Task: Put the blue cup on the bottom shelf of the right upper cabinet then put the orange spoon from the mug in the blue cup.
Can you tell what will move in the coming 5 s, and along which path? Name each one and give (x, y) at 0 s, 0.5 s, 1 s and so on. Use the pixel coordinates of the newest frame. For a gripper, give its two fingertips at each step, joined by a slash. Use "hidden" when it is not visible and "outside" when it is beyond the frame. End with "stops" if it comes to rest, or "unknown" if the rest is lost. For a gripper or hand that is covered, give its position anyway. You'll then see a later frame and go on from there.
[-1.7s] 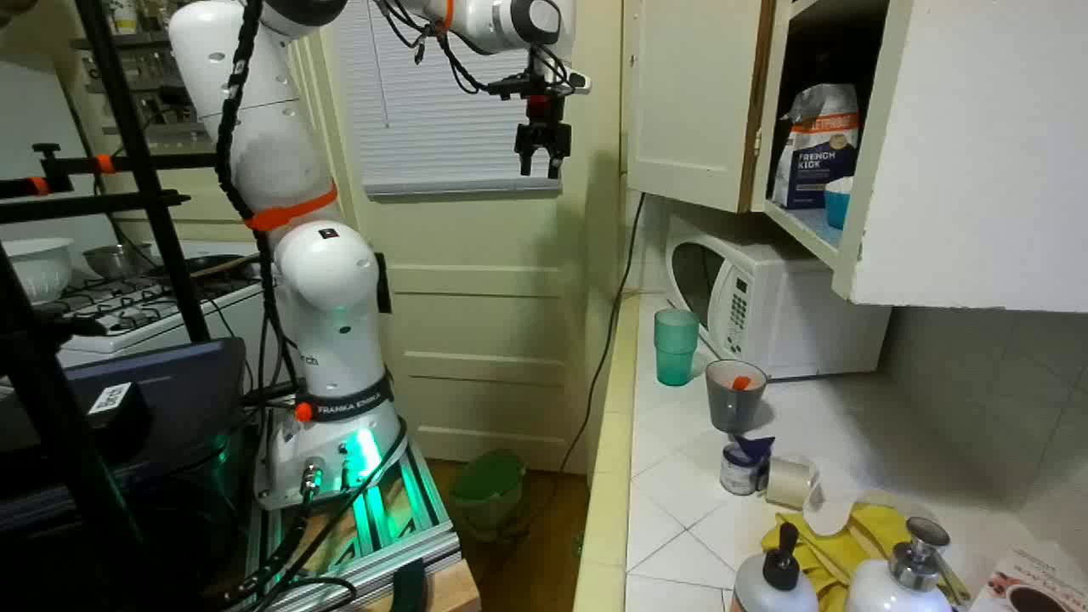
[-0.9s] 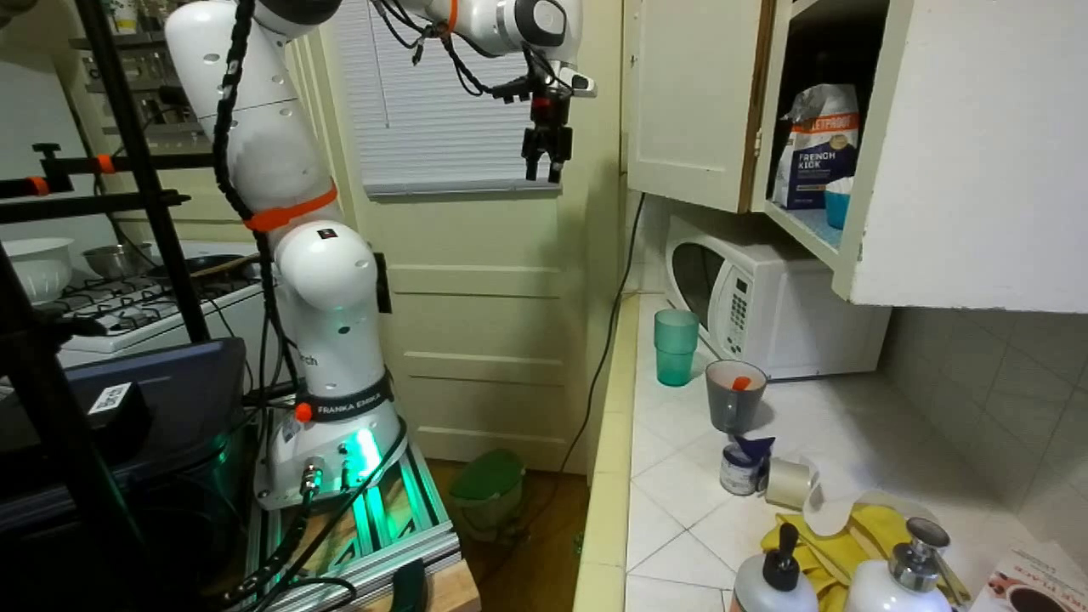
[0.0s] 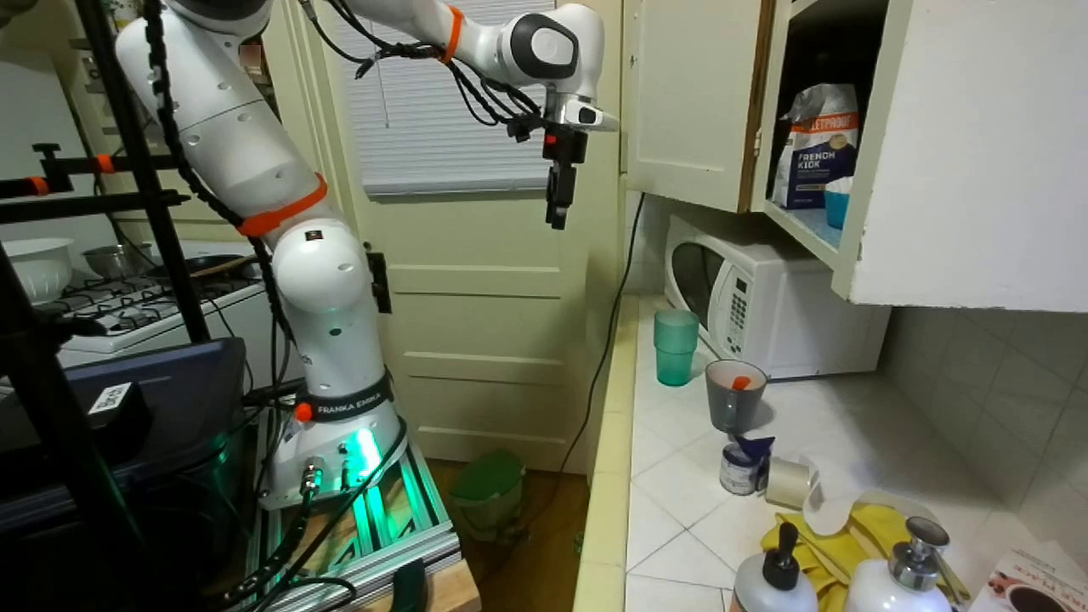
gripper: (559, 230)/(552, 225) (562, 239)/(559, 234) (594, 278)/(600, 266) (611, 306)/(620, 291) (612, 311)/(623, 296) (640, 331)/(653, 314) (659, 345)/(670, 325) (661, 344)/(671, 323) (663, 352)/(671, 336) (673, 349)/(674, 346) (676, 347)/(677, 346)

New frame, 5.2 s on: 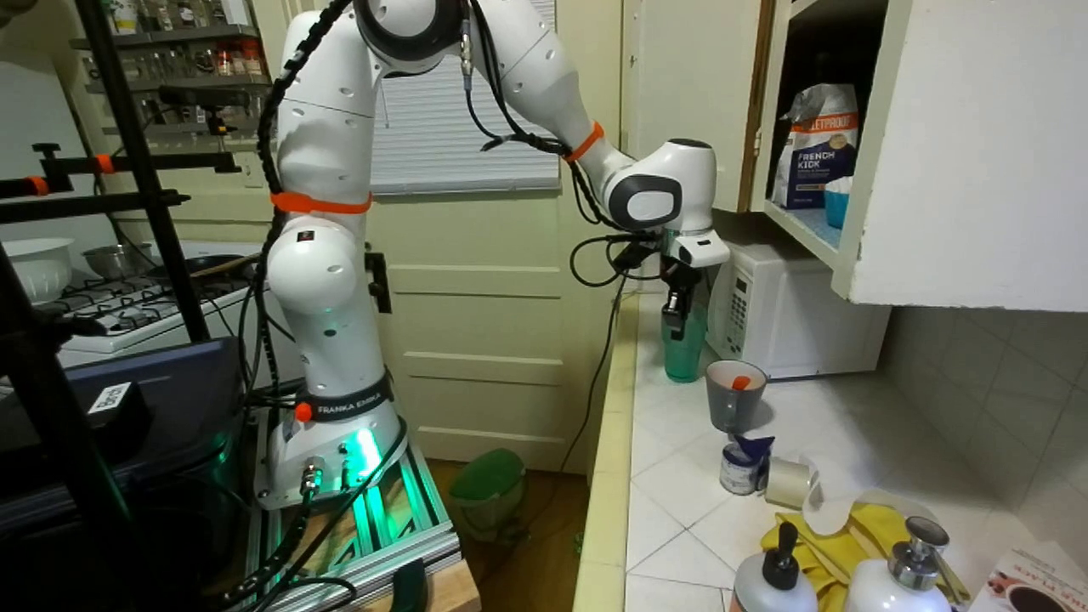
translucent blue-green cup: (683, 343) (677, 315) (685, 286) (700, 256) (715, 227) (722, 214) (731, 203) (736, 192) (740, 180) (751, 164) (774, 166)
gripper: (677, 340)/(678, 339) (672, 313)/(673, 312) (674, 277)/(675, 276) (692, 249)/(693, 248) (706, 222)/(707, 221) (710, 206)/(711, 205) (719, 196)/(720, 195) (726, 186)/(727, 185) (726, 172)/(728, 171) (737, 156)/(738, 155) (759, 159)/(761, 157)

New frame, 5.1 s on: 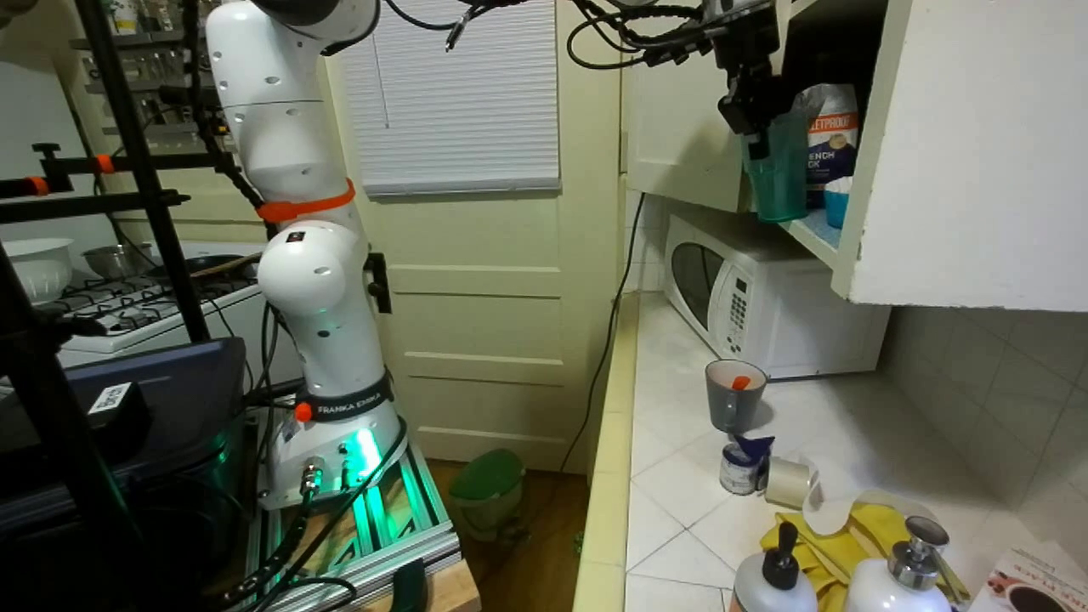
translucent blue-green cup: (777, 167) (795, 164) (806, 163) (811, 162) (815, 163) (822, 164) stops
gripper: (762, 159)/(763, 158) (780, 155)/(782, 154) (791, 153)/(792, 152) (796, 152)/(798, 151) (800, 152)/(803, 150) (793, 161)/(814, 150) (794, 152)/(820, 135) (814, 132)/(834, 113) (792, 118)/(810, 102) (747, 112)/(764, 93) (705, 165)/(726, 141)

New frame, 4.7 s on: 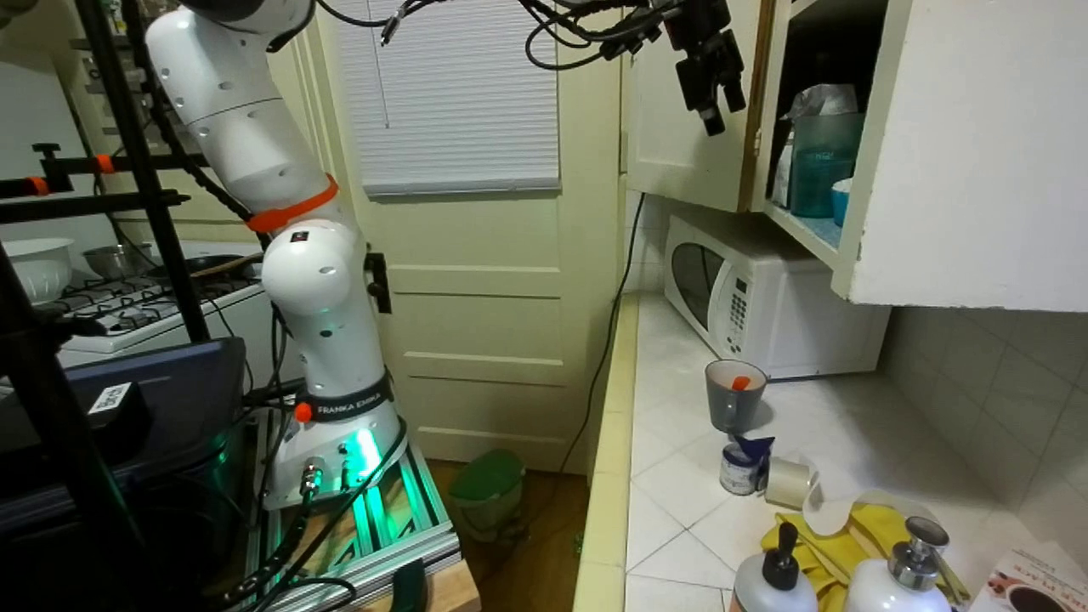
gripper: (721, 133)/(740, 111) (705, 197)/(727, 169) (706, 271)/(727, 237) (707, 280)/(727, 246) (708, 338)/(731, 306) (715, 378)/(734, 347) (729, 400)/(743, 368) (731, 402)/(742, 371) (742, 393)/(748, 377) stops

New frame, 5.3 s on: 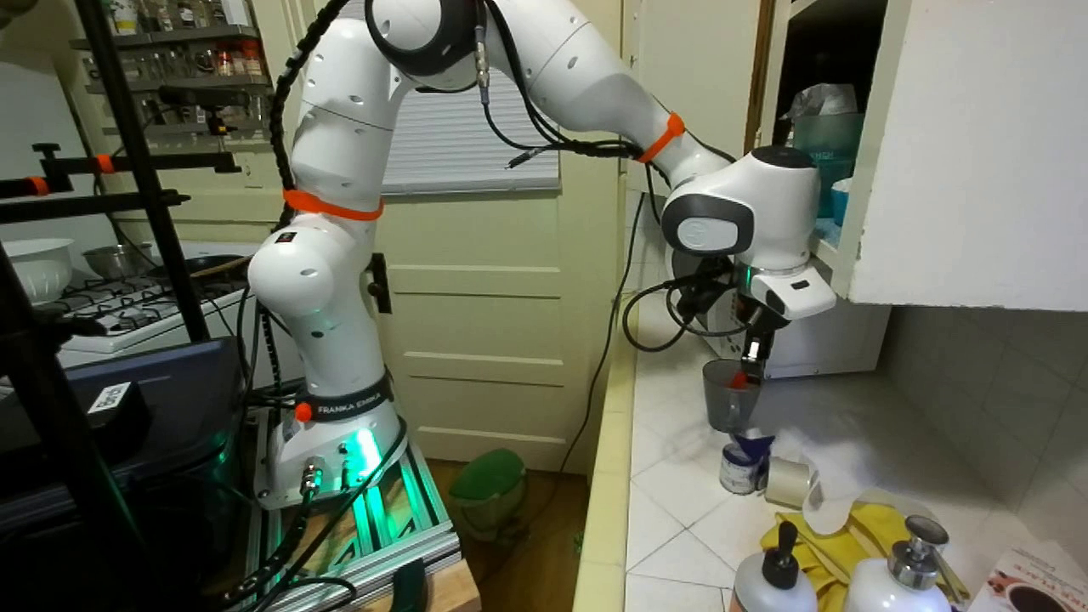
orange spoon: (738, 388) (746, 389) (748, 389) (746, 389) (746, 389) (746, 389) (746, 389) (745, 388) (745, 383) (748, 365) (751, 347)
gripper: (753, 384)/(755, 379) (749, 392)/(756, 366) (748, 394)/(758, 359) (751, 399)/(759, 370) (753, 397)/(757, 380) (761, 398)/(764, 380) (770, 394)/(771, 372) (772, 385)/(771, 369) (767, 377)/(767, 373) (754, 370)/(754, 366) (775, 330)/(775, 326)

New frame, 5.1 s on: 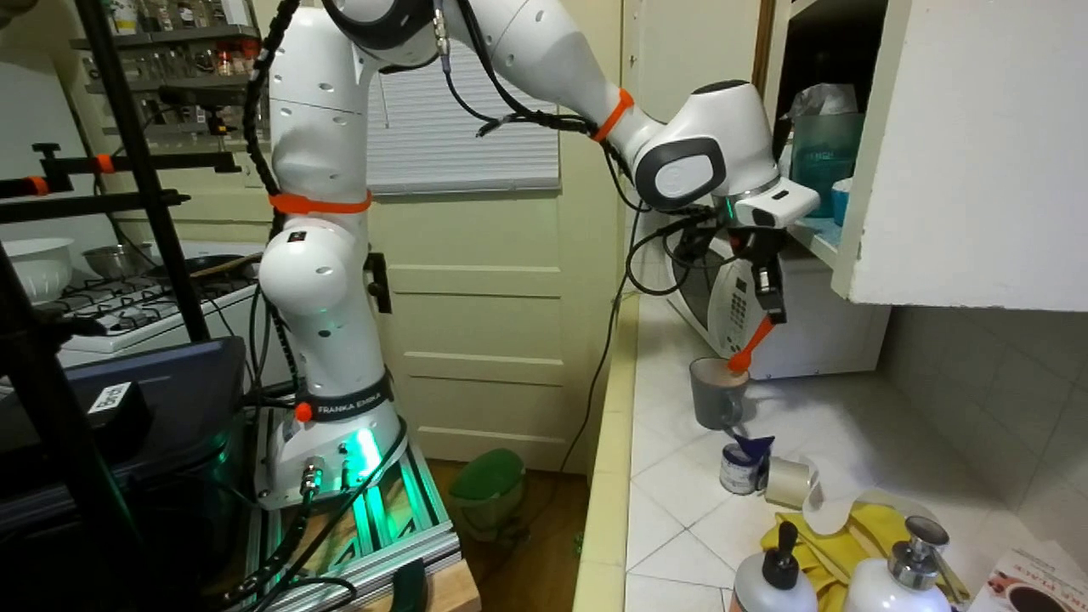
orange spoon: (751, 345) (750, 324) (732, 312) (721, 296) (707, 273) (713, 240) (725, 204) (744, 176) (763, 144) (770, 112) (784, 88)
gripper: (779, 323)/(779, 320) (777, 304)/(777, 300) (766, 288)/(767, 285) (748, 271)/(750, 268) (734, 240)/(735, 238) (732, 211)/(733, 209) (741, 160)/(742, 158) (756, 130)/(755, 129) (768, 95)/(767, 95) (769, 61)/(767, 61) (780, 33)/(778, 33)

